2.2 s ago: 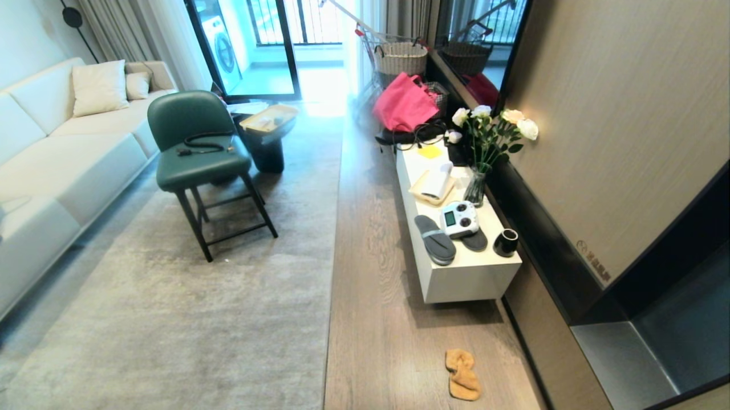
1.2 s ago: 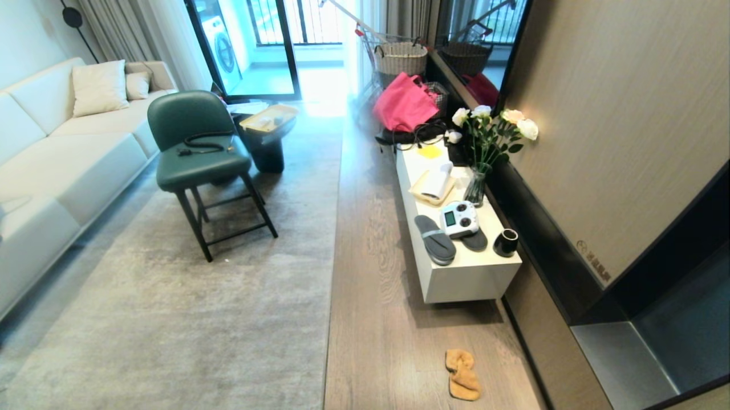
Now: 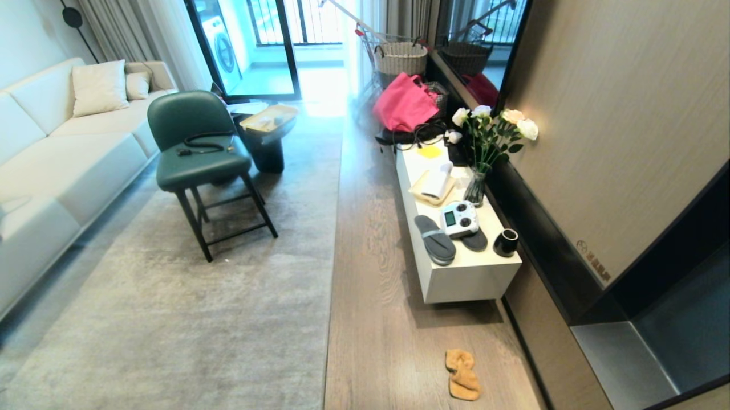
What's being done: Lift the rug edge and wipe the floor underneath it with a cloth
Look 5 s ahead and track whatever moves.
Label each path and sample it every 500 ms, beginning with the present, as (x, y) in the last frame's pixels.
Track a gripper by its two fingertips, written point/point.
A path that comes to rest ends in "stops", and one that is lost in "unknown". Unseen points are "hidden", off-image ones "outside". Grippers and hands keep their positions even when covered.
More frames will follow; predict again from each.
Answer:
orange cloth: (462, 375) (462, 375) (462, 375) (464, 373) (466, 370) (468, 366) (472, 360) (476, 353) (480, 346) (485, 339) (487, 337)

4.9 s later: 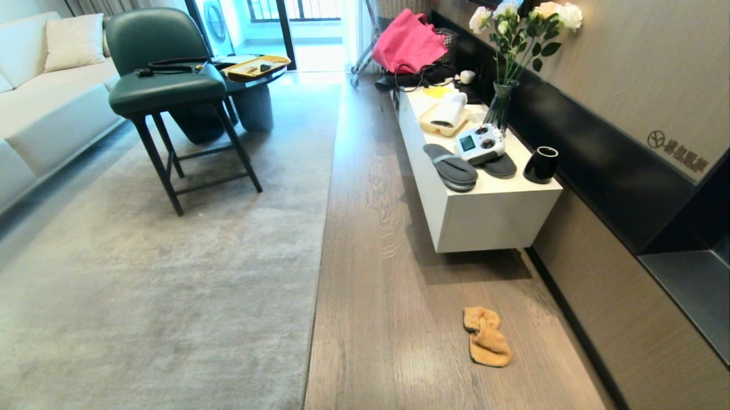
orange cloth: (487, 337) (487, 336) (488, 335) (488, 335) (488, 335) (488, 335) (488, 335) (488, 335) (488, 334) (488, 328) (490, 312)

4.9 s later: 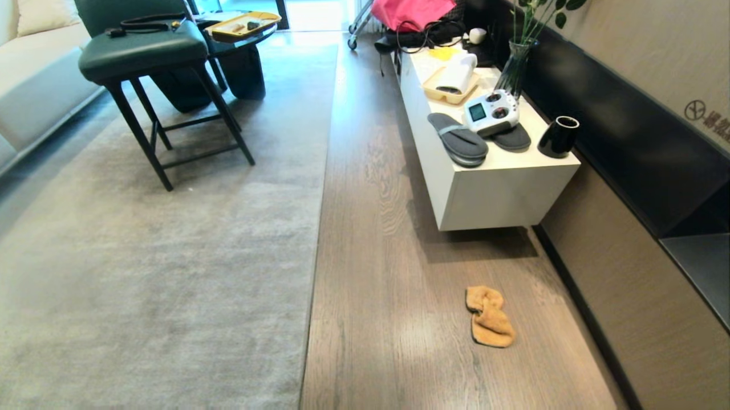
orange cloth: (489, 317) (493, 301) (496, 284) (501, 268) (508, 253) (517, 238) (525, 222) (539, 207) (553, 191) (575, 174) (586, 166)

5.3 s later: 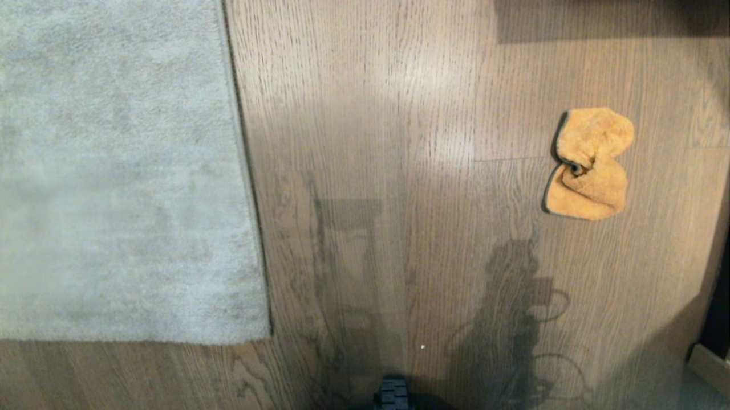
robot's right gripper: outside outside outside outside outside outside outside (726, 284)/(727, 283) (616, 267)/(637, 257) (573, 206)/(612, 195) (583, 177)/(631, 165)

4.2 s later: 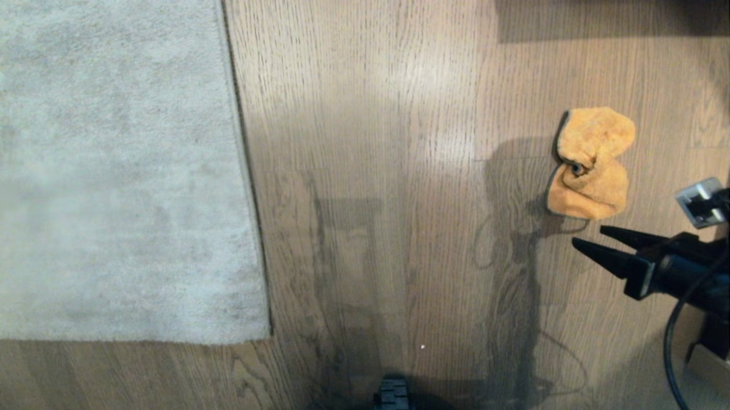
orange cloth: (590, 164) (594, 157) (598, 150) (600, 148) (599, 149) (599, 147) (598, 139) (599, 128) (613, 114) (632, 125) (643, 155)
robot's right gripper: (584, 241)/(613, 230) (573, 198)/(615, 188) (585, 168)/(634, 155) (579, 171)/(630, 157) (578, 174)/(621, 160) (599, 168)/(600, 167) (607, 158)/(609, 158) (632, 140)/(634, 139) (667, 125)/(669, 124) (706, 139)/(708, 139) (722, 172)/(724, 172)

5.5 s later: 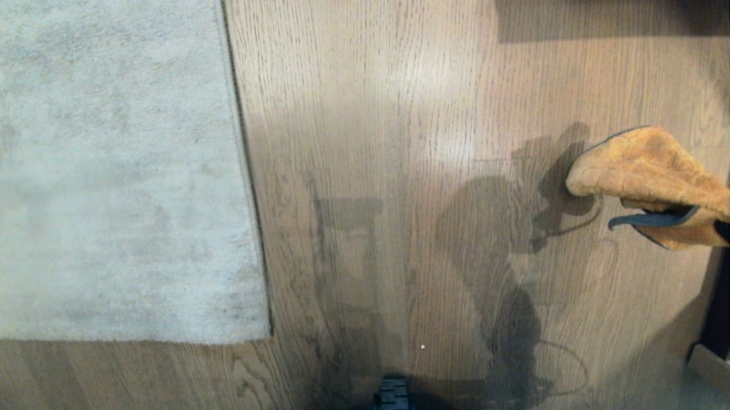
orange cloth: (654, 187) (646, 248) (650, 303) (655, 341) (660, 343) (666, 346) stops

